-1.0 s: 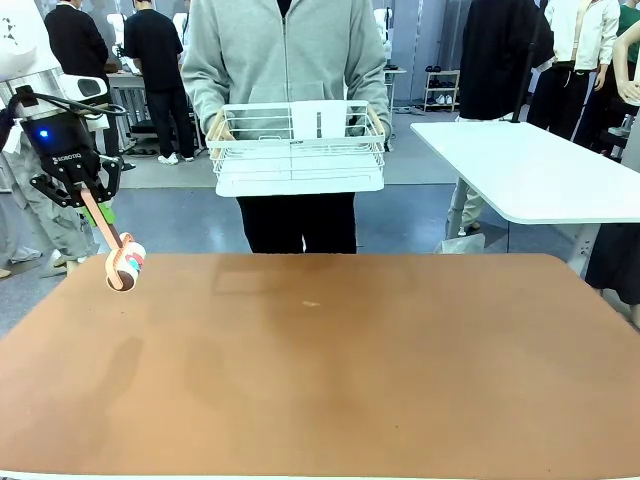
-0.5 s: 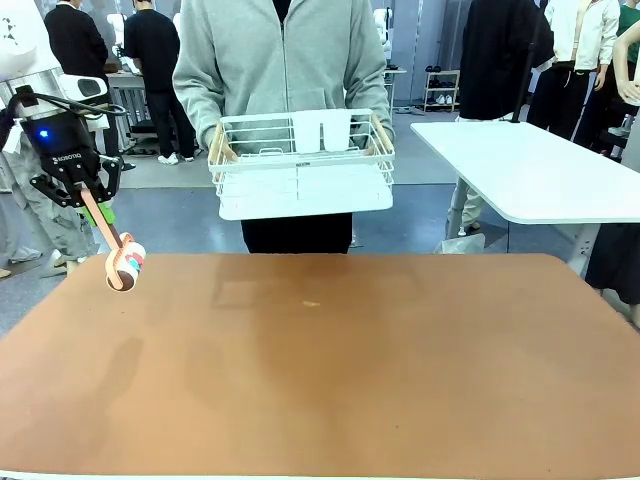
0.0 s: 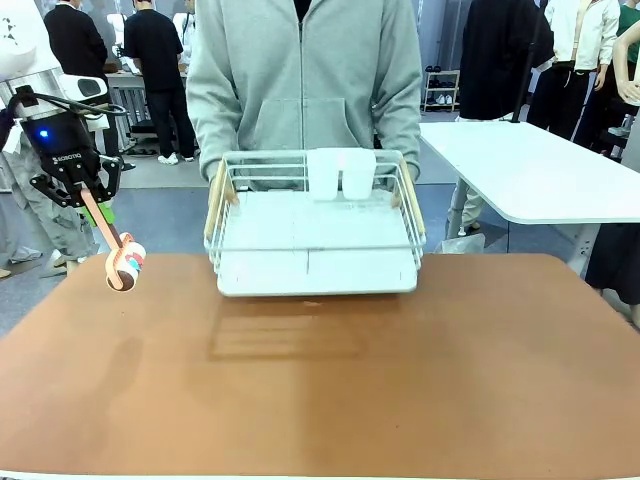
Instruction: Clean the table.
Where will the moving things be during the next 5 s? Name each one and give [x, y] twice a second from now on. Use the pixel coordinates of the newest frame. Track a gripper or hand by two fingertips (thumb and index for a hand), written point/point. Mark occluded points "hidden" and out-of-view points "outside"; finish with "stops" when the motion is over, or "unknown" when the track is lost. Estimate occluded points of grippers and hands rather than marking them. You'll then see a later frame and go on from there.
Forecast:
white wire dish rack: [314, 223] [314, 267] [315, 281] stops
pink lint roller: [117, 249] [117, 249] [117, 249] [117, 249] [117, 249] [125, 246] [141, 236] [154, 225] [154, 230] [153, 242] [152, 258]
hand on the left: [219, 184]/[234, 203] [213, 216]/[217, 238] [217, 237]/[210, 256] [245, 235]/[239, 248] [260, 243]/[251, 252] [249, 230]/[241, 238] [232, 215]/[224, 223] [247, 212]/[240, 220] [264, 209]/[257, 217] [262, 212]/[255, 220] [254, 213]/[247, 222]
hand on the right: [406, 183]/[396, 204] [419, 218]/[419, 242] [417, 237]/[426, 258] [386, 235]/[391, 247] [380, 242]/[385, 253] [361, 231]/[366, 242] [340, 214]/[347, 224] [347, 208]/[353, 216] [359, 207]/[366, 213] [361, 208]/[368, 215] [353, 208]/[360, 215]
robot's left gripper: [109, 221]/[98, 224] [109, 221]/[98, 224] [109, 221]/[98, 224] [109, 221]/[98, 224] [109, 221]/[98, 224] [109, 222]/[98, 224] [140, 205]/[130, 212] [154, 193]/[149, 200] [141, 211]/[136, 219] [142, 226]/[139, 233] [139, 245]/[137, 252]

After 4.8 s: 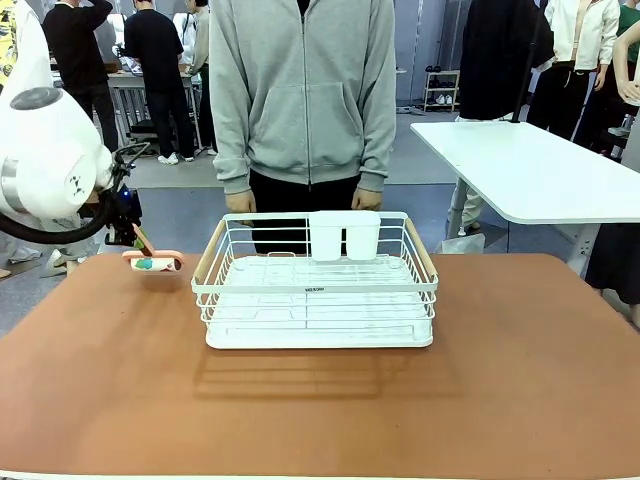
pink lint roller: [152, 254] [152, 263] [153, 266] [147, 284] stops
hand on the left: [255, 213]/[248, 222] [253, 213]/[246, 222] [258, 215]/[251, 225] [263, 215]/[256, 224] [271, 214]/[264, 223] [279, 213]/[272, 222] [286, 212]/[278, 222] [287, 212]/[279, 222] [279, 215]/[271, 226] [251, 227]/[242, 238] [222, 238]/[213, 249]
hand on the right: [353, 208]/[360, 215] [352, 208]/[359, 215] [356, 209]/[363, 216] [361, 210]/[368, 217] [368, 210]/[375, 217] [376, 211]/[383, 219] [384, 212]/[390, 220] [385, 213]/[391, 221] [380, 216]/[386, 225] [362, 222]/[368, 233] [345, 228]/[351, 240]
robot's left gripper: [141, 238]/[138, 246] [142, 243]/[137, 259] [146, 243]/[137, 269] [142, 239]/[129, 275] [130, 232]/[117, 269] stops

